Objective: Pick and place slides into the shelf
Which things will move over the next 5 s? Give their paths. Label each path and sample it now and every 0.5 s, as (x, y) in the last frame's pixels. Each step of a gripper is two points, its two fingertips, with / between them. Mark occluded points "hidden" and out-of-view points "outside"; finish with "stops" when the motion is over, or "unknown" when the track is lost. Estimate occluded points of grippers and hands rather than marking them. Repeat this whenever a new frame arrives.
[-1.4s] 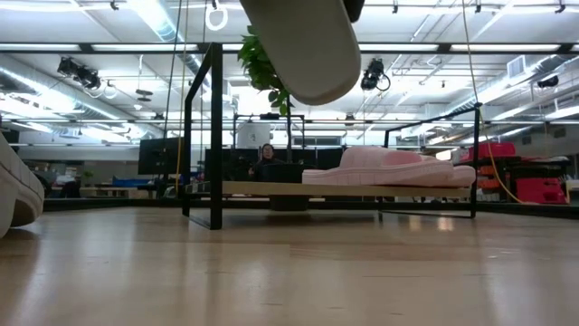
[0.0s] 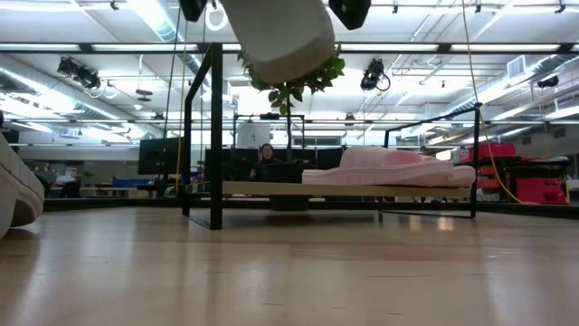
beige slide sandal: (277, 29) (270, 50) (262, 70) (255, 91) (242, 112) (238, 130) (234, 145) (232, 151) (231, 156) stops
robot's left gripper: outside (245, 28)/(246, 23) (236, 58)/(238, 54) (230, 67)/(232, 63) (224, 87)/(226, 83) (217, 118)/(219, 113) (206, 136)/(208, 131) (205, 138)/(206, 134) (211, 152)/(212, 147) (209, 168)/(211, 164) (208, 171)/(210, 166)

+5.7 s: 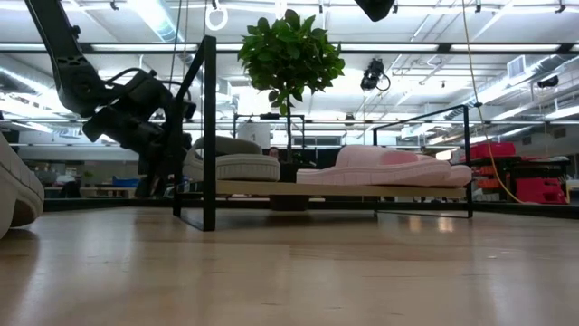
robot's left gripper: (206, 174)/(208, 169) (207, 175)/(211, 166) (203, 185)/(212, 166) (201, 189)/(213, 163) (194, 187)/(205, 165) (193, 139)/(195, 116) (171, 33)/(158, 10) outside outside outside outside

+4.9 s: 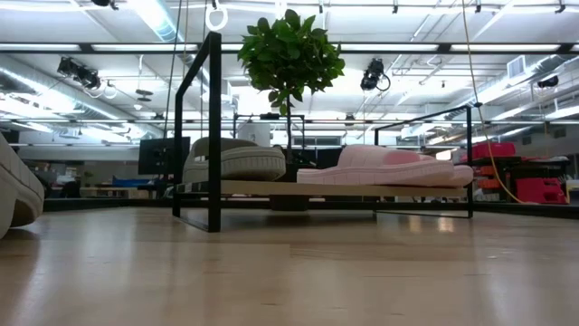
beige slide sandal: (13, 187) (13, 187) (13, 187) (13, 187) (13, 187) (13, 187) (8, 189) (6, 190) (22, 107) hidden (412, 11)

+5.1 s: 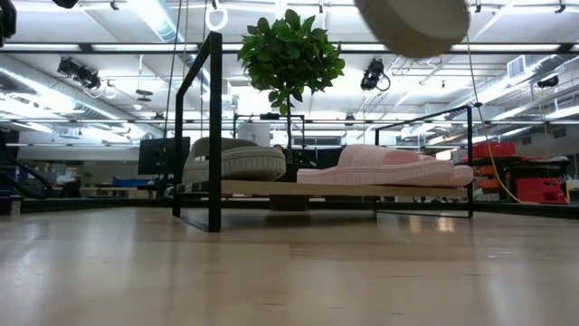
beige slide sandal: (412, 11) (374, 30) (336, 49) (311, 66) (301, 69) (298, 68) (295, 67) (295, 67) (296, 70) stops
robot's left gripper: outside outside outside outside (235, 11)/(238, 0) (252, 4)/outside (265, 19)/outside (268, 15)/(271, 7) (271, 24)/(272, 20) stops
robot's right gripper: outside outside outside (310, 10)/(309, 16) (303, 18)/(302, 23) (301, 17)/(300, 22) (299, 15)/(298, 20) (299, 13)/(297, 19) (299, 19)/(297, 27) (303, 19)/(299, 31) (309, 7)/(302, 26)

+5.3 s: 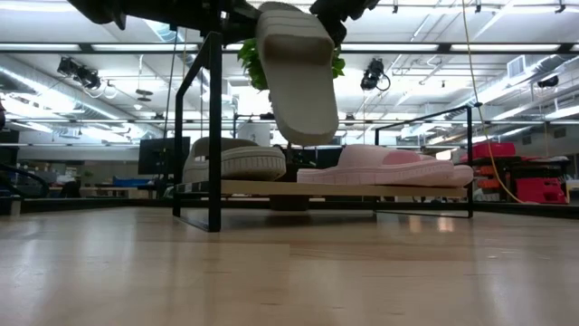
beige slide sandal: (298, 73) (294, 87) (299, 108) (310, 128) (310, 133) (306, 143) (304, 145) (305, 146) (307, 147) (309, 148) (311, 149)
robot's left gripper: (269, 31)/(271, 26) (264, 44)/(266, 39) (260, 70)/(262, 65) (273, 96)/(276, 91) (271, 103)/(274, 98) (262, 118)/(266, 115) (257, 127)/(260, 125) (254, 136)/(258, 134) (259, 138)/(262, 136) (260, 141)/(263, 139) (272, 130)/(275, 127)
robot's right gripper: (311, 7)/(304, 26) (315, 5)/(310, 18) outside outside outside outside outside outside outside stops

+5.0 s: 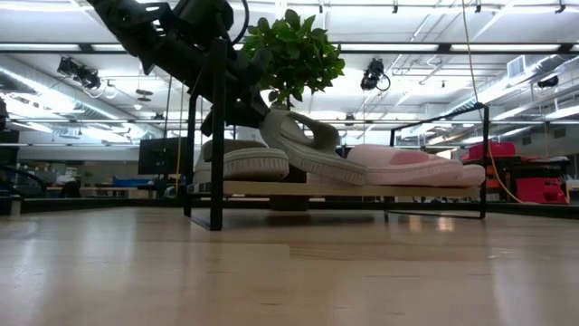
robot's left gripper: (272, 130)/(275, 127) (270, 130)/(276, 124) (260, 133)/(278, 121) (259, 131)/(278, 121) (242, 112)/(255, 103) (230, 135)/(240, 112) (252, 149)/(260, 122) (258, 161)/(267, 133) (263, 157)/(269, 139) (268, 149)/(269, 146) (274, 144)/(274, 142)

